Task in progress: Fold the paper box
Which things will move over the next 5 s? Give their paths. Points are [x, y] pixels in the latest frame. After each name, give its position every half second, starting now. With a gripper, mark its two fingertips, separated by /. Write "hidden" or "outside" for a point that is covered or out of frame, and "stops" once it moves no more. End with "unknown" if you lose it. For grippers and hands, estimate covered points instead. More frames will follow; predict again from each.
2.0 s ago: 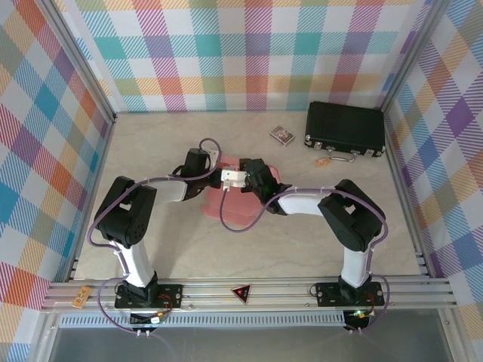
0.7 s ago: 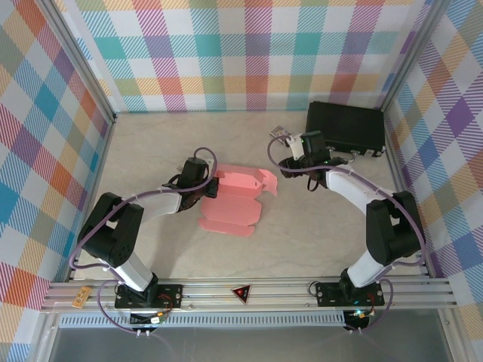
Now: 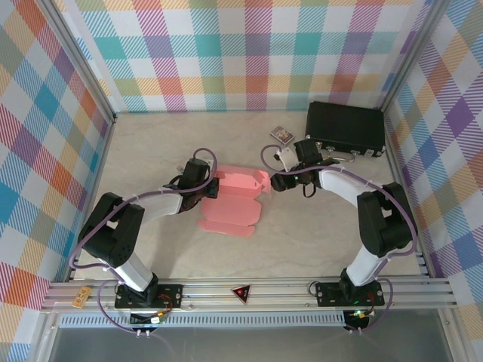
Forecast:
robot's right gripper: [273, 183]/[283, 176] [263, 188]/[273, 181] [257, 188]/[265, 182] [255, 191]/[260, 187] [252, 194]/[257, 189] [250, 189]/[257, 183] [249, 183]/[257, 178] [252, 181]/[258, 178] [255, 177]/[259, 175] [255, 175]/[258, 174] [257, 174]/[259, 173]

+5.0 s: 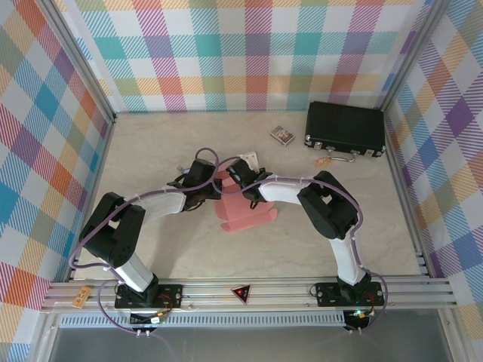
robot's right gripper: [257, 174]/[259, 173] [255, 176]/[262, 174] [252, 176]/[262, 173] [253, 182]/[260, 179] [254, 183]/[258, 181] [257, 177]/[259, 176] [258, 175]/[260, 175] [258, 176]/[262, 176] [255, 180]/[268, 178] [251, 185]/[265, 181] [247, 189]/[263, 183]

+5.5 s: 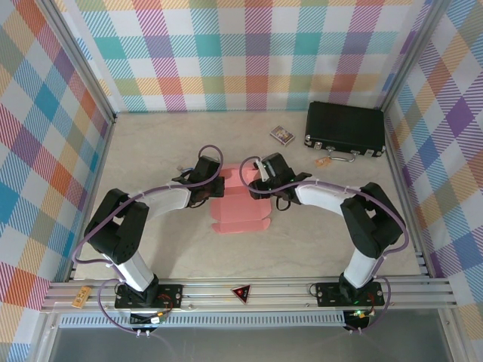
pink paper box: [241, 198] [241, 199] [241, 199] [242, 198] [244, 195] [246, 195] [246, 195] [246, 195] [247, 194] [251, 192] [255, 190]
robot's right gripper: [253, 189]/[264, 184] [255, 192]/[261, 189] [255, 187]/[262, 184] [258, 182]/[262, 180] [260, 178]/[262, 177] [260, 175]/[262, 175] [262, 175]/[263, 175] [261, 175]/[264, 174] [262, 177]/[268, 176] [258, 182]/[274, 179] [257, 178]/[277, 173]

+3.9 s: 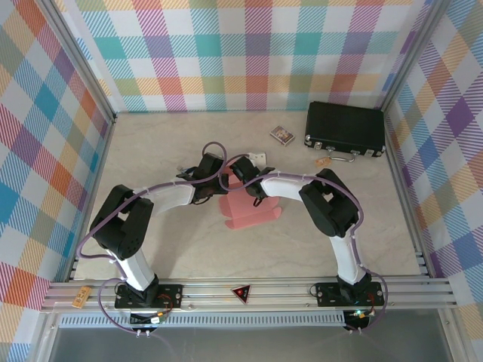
pink paper box: [246, 195] [250, 192] [254, 190] [257, 187] [258, 186] [259, 192] [261, 193] [268, 197] [275, 202] stops
robot's left gripper: [222, 183]/[222, 183] [222, 183]/[222, 183] [224, 182]/[224, 182] [226, 190]/[226, 190] [234, 204]/[234, 204] [242, 217]/[243, 209] [234, 205]/[246, 183] [208, 187]/[229, 174] [216, 176]/[235, 171] [243, 171]/[262, 178] [245, 173]/[262, 181]
robot's right gripper: [262, 177]/[268, 176] [258, 180]/[274, 178] [256, 179]/[275, 175] [284, 168]/[305, 166] [295, 171]/[316, 170] [295, 173]/[316, 172] [296, 174]/[317, 173] [295, 171]/[316, 171] [301, 185]/[322, 187] [305, 200]/[324, 204] [301, 210]/[316, 215]

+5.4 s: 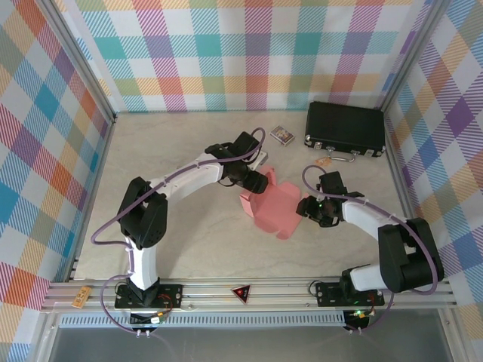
pink paper box: [275, 202] [272, 200] [264, 193] [258, 188] [258, 186] [261, 183] [264, 181] stops
robot's left gripper: [247, 180]/[261, 187] [242, 182]/[253, 186] [226, 188]/[237, 190] [223, 196]/[232, 195] [223, 201]/[231, 198] [233, 207]/[239, 203] [243, 209]/[250, 203] [241, 212]/[252, 202] [217, 189]/[237, 184] [221, 174]/[238, 177] [231, 181]/[244, 183]
robot's right gripper: [300, 212]/[311, 217] [300, 204]/[312, 210] [304, 197]/[317, 202] [304, 197]/[318, 202] [303, 196]/[317, 201] [299, 191]/[313, 196] [293, 173]/[306, 177] [296, 161]/[310, 165] [313, 161]/[329, 166] [307, 198]/[320, 203] [295, 202]/[304, 205]

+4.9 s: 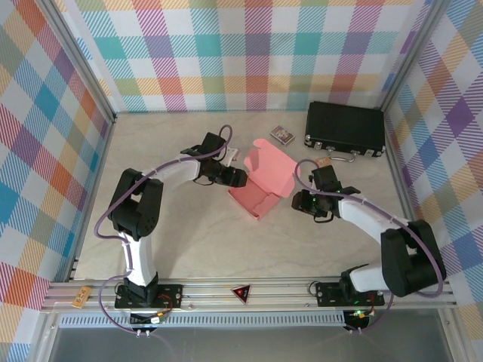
pink paper box: [265, 179] [260, 177] [249, 177] [249, 176] [250, 175] [251, 175] [253, 175] stops
robot's left gripper: [230, 180]/[244, 182] [229, 193]/[240, 193] [226, 202]/[238, 200] [219, 198]/[234, 195] [223, 194]/[235, 192] [228, 194]/[237, 192] [234, 199]/[241, 197] stops
robot's right gripper: [295, 204]/[304, 207] [289, 185]/[299, 188] [280, 172]/[290, 173] [289, 176]/[302, 177] [275, 191]/[284, 194] [268, 193]/[275, 196] [270, 190]/[275, 191] [272, 191]/[277, 192] [272, 191]/[279, 191] [271, 188]/[279, 189] [272, 184]/[276, 184]

